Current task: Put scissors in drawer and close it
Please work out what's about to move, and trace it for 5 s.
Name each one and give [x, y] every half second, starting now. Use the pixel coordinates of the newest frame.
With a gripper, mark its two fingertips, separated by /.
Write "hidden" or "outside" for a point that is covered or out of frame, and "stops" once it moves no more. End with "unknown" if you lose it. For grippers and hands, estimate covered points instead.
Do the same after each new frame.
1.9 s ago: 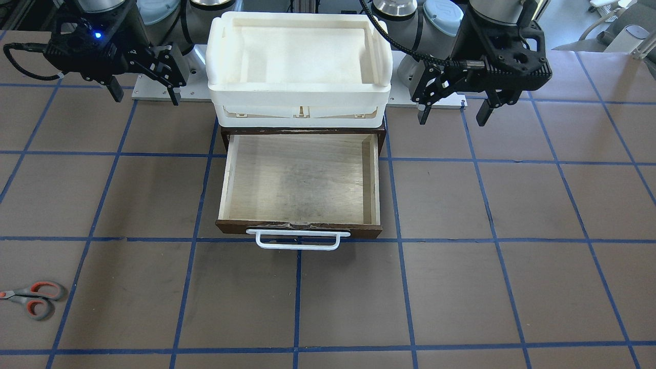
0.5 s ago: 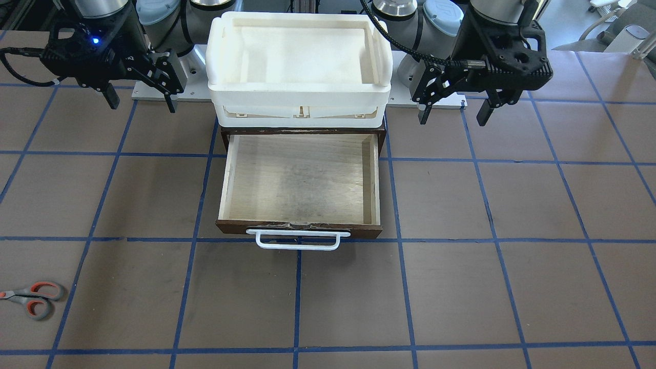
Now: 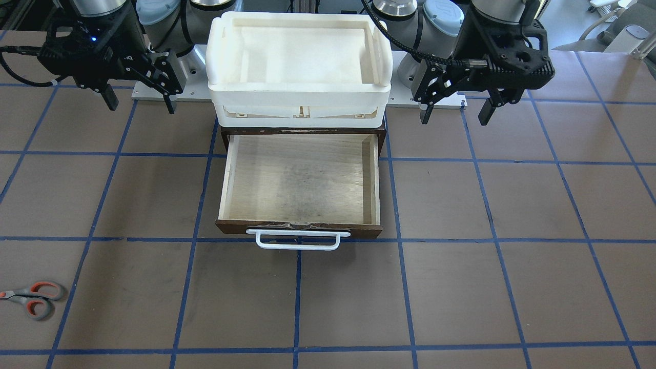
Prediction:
robot's right gripper: [171, 111]/[117, 109] [173, 115]/[121, 114] [160, 121]/[105, 126] [114, 136]/[59, 154] [73, 159]/[27, 189] [47, 197]/[13, 235] [53, 223]/[27, 260] [52, 233]/[29, 270] [47, 241]/[30, 280] [46, 249]/[32, 287] [46, 255]/[32, 292]

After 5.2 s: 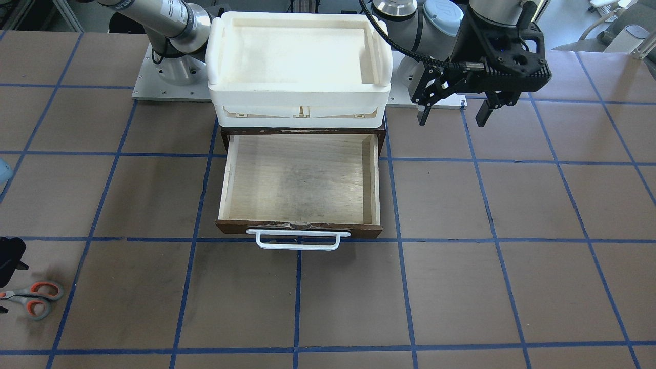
orange and grey scissors: [23, 298] [23, 298] [23, 297] [23, 295] [17, 292] [8, 285] [31, 254] [53, 223] [105, 213] [161, 205] [233, 194]
robot's right gripper: [46, 256]/[33, 294] [48, 258]/[35, 295] [51, 258]/[39, 295] [51, 264]/[42, 290] [41, 274]/[37, 287] [22, 270]/[18, 284] [28, 246]/[25, 260] [56, 215]/[52, 230] [106, 201]/[101, 216] [175, 187]/[171, 202] [235, 174]/[232, 188]

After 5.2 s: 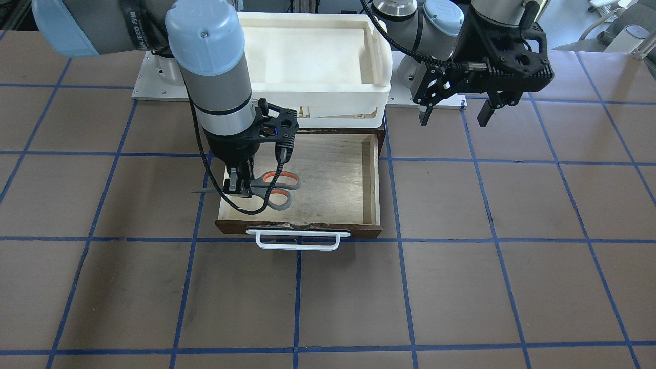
orange and grey scissors: [257, 190] [284, 190] [309, 190] [309, 199] [309, 206] stops
robot's left gripper: [480, 119]/[425, 120] [481, 119]/[425, 120] [483, 118]/[427, 119] [483, 118]/[427, 119] [479, 135]/[423, 136] [454, 185]/[402, 188] [399, 229]/[352, 232] [357, 258]/[311, 262] [335, 269]/[291, 276] [331, 271]/[290, 277] [327, 263]/[288, 268]
robot's right gripper: [250, 173]/[248, 187] [285, 170]/[284, 184] [304, 170]/[303, 183] [300, 170]/[297, 188] [300, 155]/[282, 190] [281, 164]/[239, 183] [233, 165]/[183, 172] [209, 134]/[158, 137] [197, 133]/[145, 134] [186, 134]/[133, 134] [175, 130]/[122, 129]

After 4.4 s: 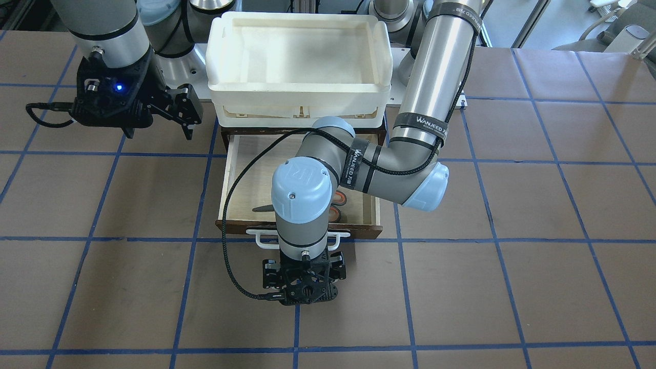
orange and grey scissors: [309, 206] [309, 206] [309, 206] [309, 200] [310, 189] [310, 178] hidden hidden hidden hidden hidden
wooden drawer with white handle: [300, 186] [300, 186] [300, 186] [301, 181] [302, 172] [303, 162] [303, 154] [303, 145] [303, 139] stops
robot's left gripper: [332, 271]/[291, 277] [328, 266]/[287, 271] [327, 254]/[288, 259] [323, 242]/[283, 246] [325, 227]/[285, 231] [325, 209]/[285, 212] [331, 191]/[293, 194] [332, 163]/[295, 166] [329, 151]/[292, 153] [332, 171]/[291, 174] [350, 190]/[301, 188]
robot's right gripper: [189, 134]/[137, 134] [176, 131]/[123, 130] [176, 126]/[123, 125] [177, 124]/[124, 123] [177, 118]/[124, 118] [179, 117]/[125, 116] [180, 117]/[127, 116] [183, 117]/[131, 117] [186, 116]/[135, 115] stops

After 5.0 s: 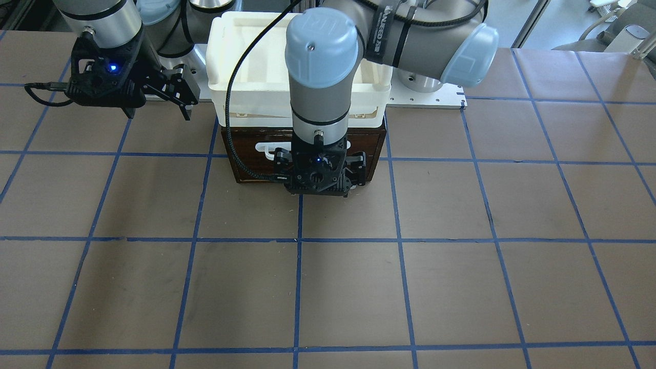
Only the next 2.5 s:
robot's left gripper: [352, 191]/[303, 189] [392, 181]/[340, 182] [452, 163]/[401, 172] [452, 139]/[401, 148] stops

